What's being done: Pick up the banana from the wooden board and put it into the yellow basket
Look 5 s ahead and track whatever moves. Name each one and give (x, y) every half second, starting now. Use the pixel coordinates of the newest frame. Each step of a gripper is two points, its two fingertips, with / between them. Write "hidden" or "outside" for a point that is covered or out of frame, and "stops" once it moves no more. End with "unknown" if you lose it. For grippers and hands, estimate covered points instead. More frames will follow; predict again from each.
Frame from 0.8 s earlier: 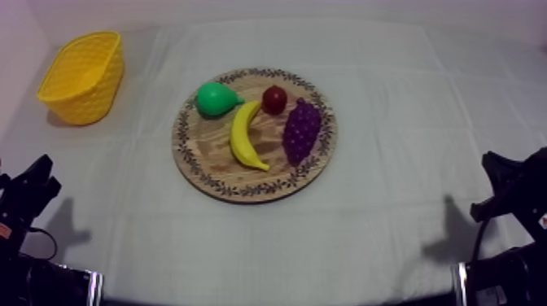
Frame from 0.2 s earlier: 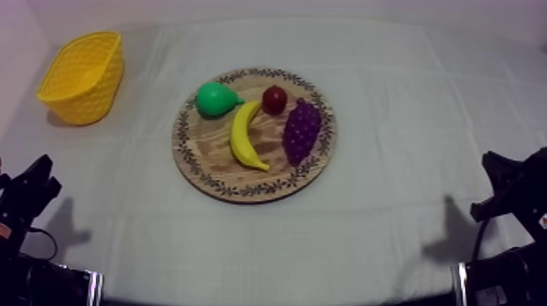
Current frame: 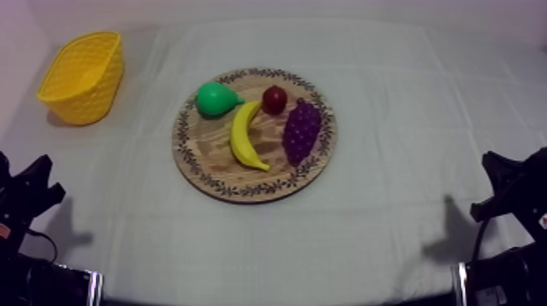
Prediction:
robot's left gripper: (49, 160)/(49, 160) (53, 161)/(53, 161) (45, 125)/(45, 125) (45, 82)/(45, 82) (62, 99)/(62, 98) (107, 98)/(107, 98) (183, 104)/(183, 104) (245, 113)/(250, 114) (226, 118)/(255, 119) (218, 120)/(260, 117) (223, 131)/(263, 130)

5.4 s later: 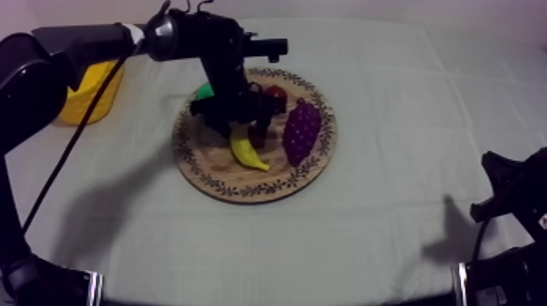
yellow banana: (244, 138) (246, 123) (249, 109) (222, 70) (153, 44) (92, 54) (65, 71) hidden hidden hidden hidden
robot's left gripper: (229, 135)/(265, 136) (235, 137)/(255, 136) (236, 118)/(256, 117) (217, 55)/(240, 51) (135, 51)/(155, 45) (70, 59)/(87, 51) (55, 76)/(72, 65) (53, 83)/(77, 67) (52, 88)/(60, 83) (47, 94)/(48, 94) (38, 140)/(38, 140)

